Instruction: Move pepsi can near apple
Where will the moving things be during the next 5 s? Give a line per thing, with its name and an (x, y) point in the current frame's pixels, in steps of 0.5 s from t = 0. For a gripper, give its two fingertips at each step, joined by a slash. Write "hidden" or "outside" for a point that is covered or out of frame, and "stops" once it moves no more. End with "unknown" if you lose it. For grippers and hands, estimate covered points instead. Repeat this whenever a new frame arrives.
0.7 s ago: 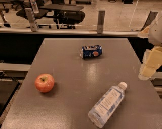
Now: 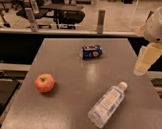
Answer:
blue pepsi can: (91, 52) (91, 52) (91, 52) (91, 52) (91, 52) (91, 52) (91, 52) (90, 52) (89, 52) (82, 54) (76, 60)
robot gripper: (138, 74)/(135, 34) (122, 67)/(121, 32) (111, 64)/(110, 33) (104, 63)/(101, 34) (96, 61)/(93, 36) (96, 63)/(91, 38) (94, 61)/(90, 43) (93, 59)/(90, 47) (91, 58)/(88, 47) (86, 60)/(81, 48) (81, 66)/(74, 53)

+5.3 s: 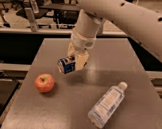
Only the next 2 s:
blue pepsi can: (72, 64) (69, 68) (67, 73) stops
robot gripper: (78, 70)/(69, 56) (75, 74)/(66, 61) (73, 78)/(63, 65) (75, 80)/(62, 65) (79, 84)/(58, 62)

